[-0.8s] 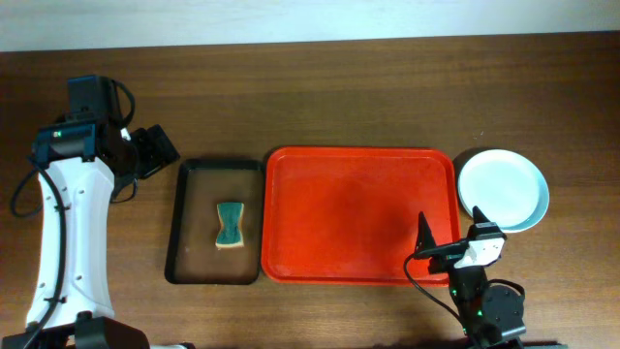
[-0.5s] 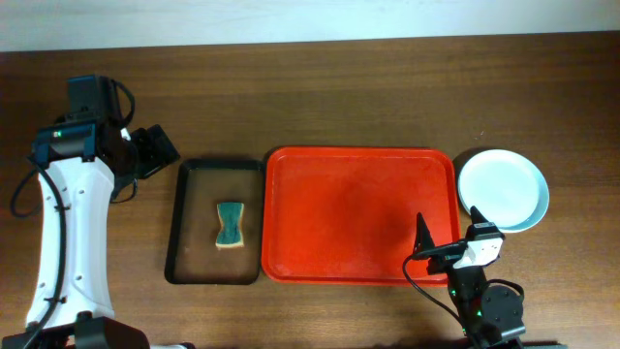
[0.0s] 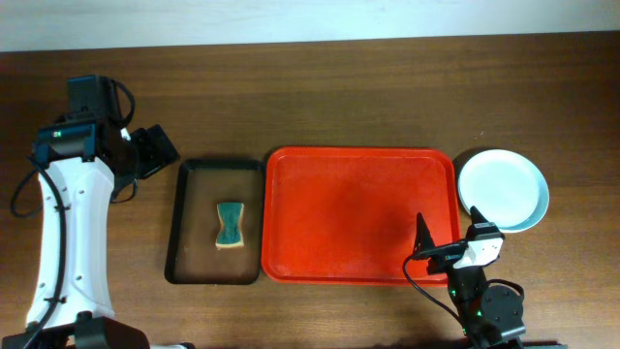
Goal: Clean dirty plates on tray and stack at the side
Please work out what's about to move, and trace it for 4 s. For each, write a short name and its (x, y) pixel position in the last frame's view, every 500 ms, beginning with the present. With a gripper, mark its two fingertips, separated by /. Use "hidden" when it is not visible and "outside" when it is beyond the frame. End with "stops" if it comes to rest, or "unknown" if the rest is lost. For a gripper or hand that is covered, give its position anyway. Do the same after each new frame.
robot's left gripper: (123, 182)/(168, 154) (144, 169)/(196, 147) (138, 195)/(189, 175) (95, 217)/(153, 217) (159, 220)/(204, 213) (159, 221)/(211, 219) stops

